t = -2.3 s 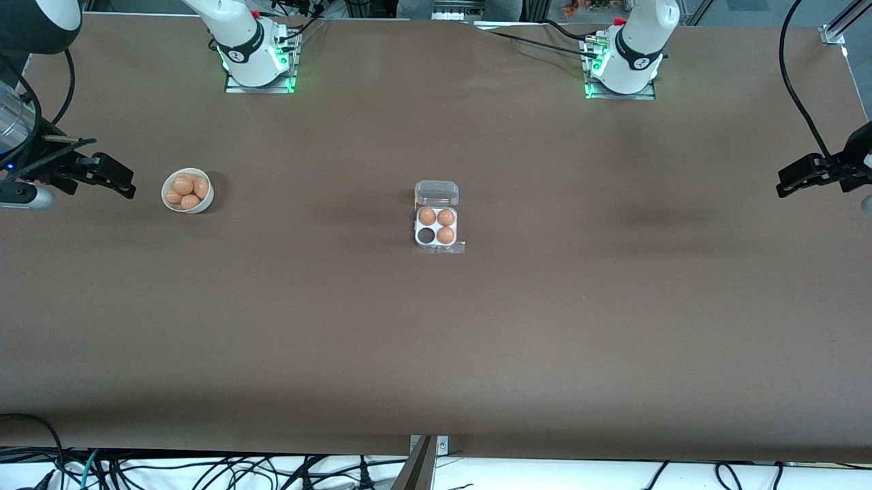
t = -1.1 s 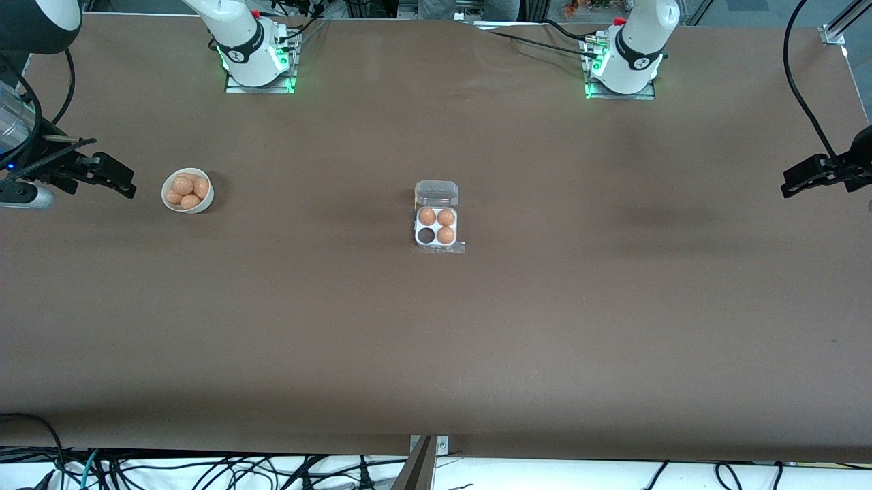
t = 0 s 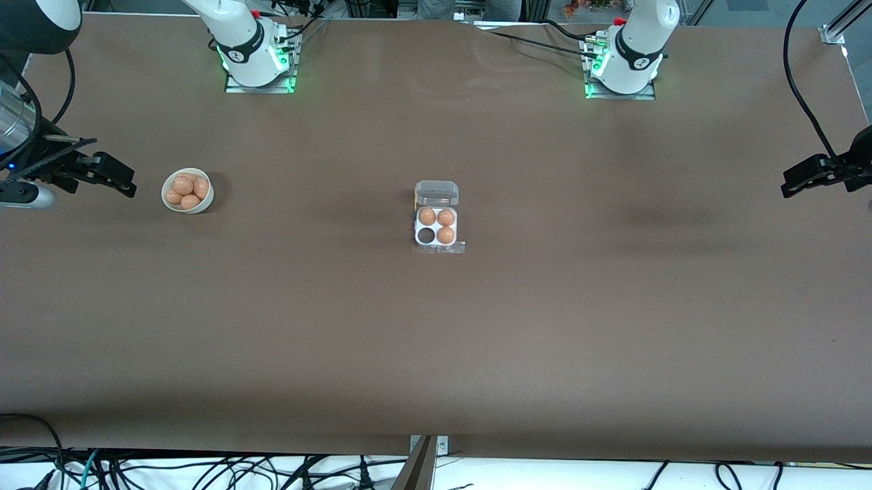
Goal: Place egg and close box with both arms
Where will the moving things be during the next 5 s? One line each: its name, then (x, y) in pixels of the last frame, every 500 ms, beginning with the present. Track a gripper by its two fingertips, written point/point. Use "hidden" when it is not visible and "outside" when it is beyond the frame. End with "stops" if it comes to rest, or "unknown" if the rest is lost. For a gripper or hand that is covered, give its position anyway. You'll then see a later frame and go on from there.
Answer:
robot's right gripper: (78, 189)/(132, 193) (79, 189)/(132, 192) (79, 188)/(132, 192) (90, 190)/(142, 194) (138, 203)/(184, 204) (160, 204)/(202, 204) (162, 192)/(201, 193) (165, 185)/(203, 186) (166, 185)/(203, 185) (168, 185)/(196, 185) (173, 185)/(193, 185)

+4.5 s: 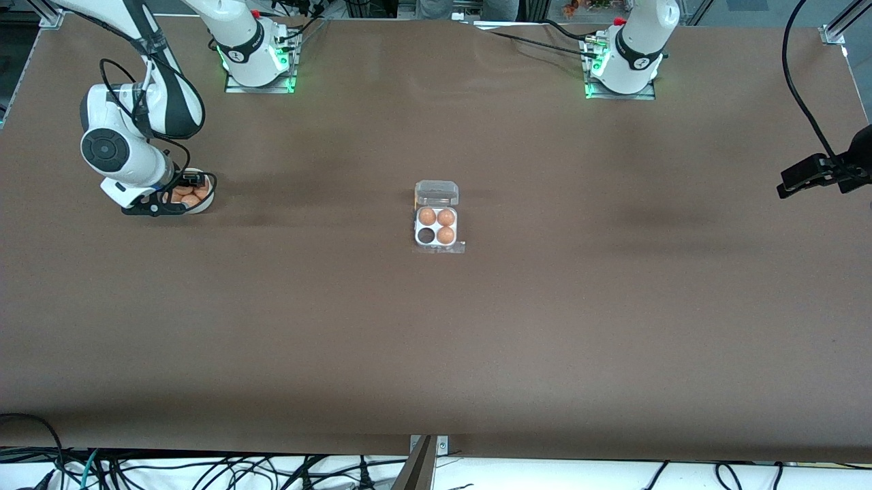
brown egg: (183, 185) (183, 185) (181, 187) (179, 190) (176, 193) hidden hidden (409, 217) (428, 224) hidden hidden
robot's right gripper: (168, 185)/(196, 185) (173, 185)/(193, 185) (173, 185)/(192, 185) (165, 185)/(185, 186) (166, 191)/(187, 191) (234, 201)/(255, 203) (332, 210)/(351, 215) (400, 217)/(417, 226) (416, 216)/(432, 225) (421, 218)/(436, 226) (423, 220)/(440, 229)

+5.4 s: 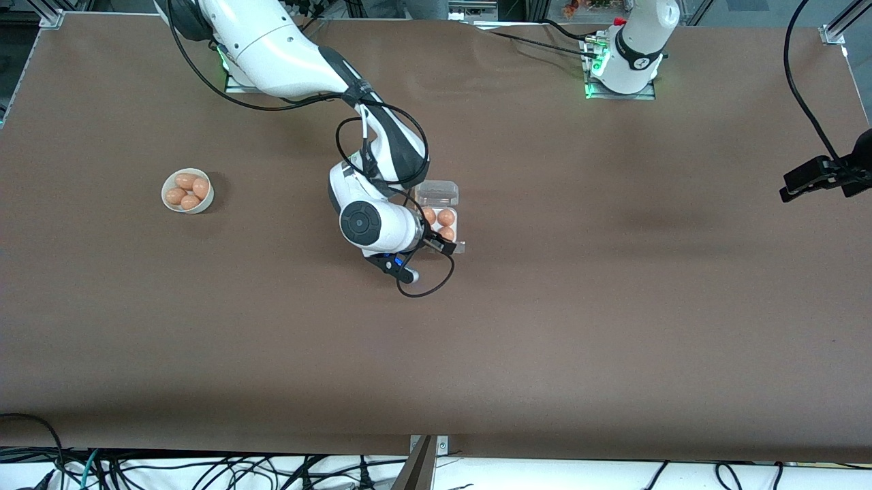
robot's left gripper: (784, 196)/(842, 191) (722, 191)/(770, 192) (648, 188)/(662, 189) (541, 167)/(545, 167) (496, 155)/(500, 156) (464, 145)/(467, 145) (441, 157)/(443, 156) (439, 166)/(441, 165) (435, 182)/(437, 182) (439, 207)/(442, 207) (502, 255)/(517, 252)
robot's right gripper: (417, 227)/(448, 244) (386, 253)/(417, 273) (314, 263)/(349, 280) (202, 268)/(245, 275) (93, 196)/(143, 201) (62, 173)/(113, 181) (82, 183)/(133, 189) stops

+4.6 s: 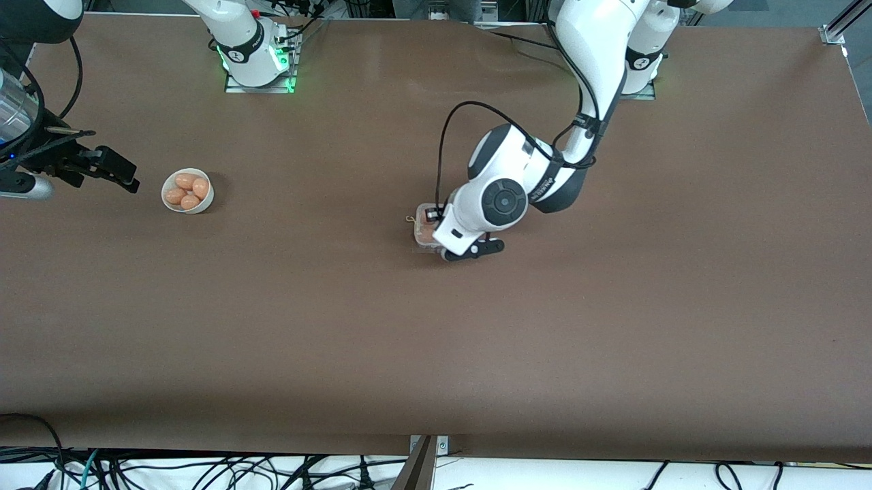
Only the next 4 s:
robot's left gripper: (442, 213)/(446, 212) (517, 259)/(536, 257) (615, 286)/(663, 279) (683, 294)/(733, 282) (792, 246)/(849, 239) (775, 202)/(829, 200) (778, 181)/(838, 180) (774, 179)/(833, 178) (757, 179)/(814, 179)

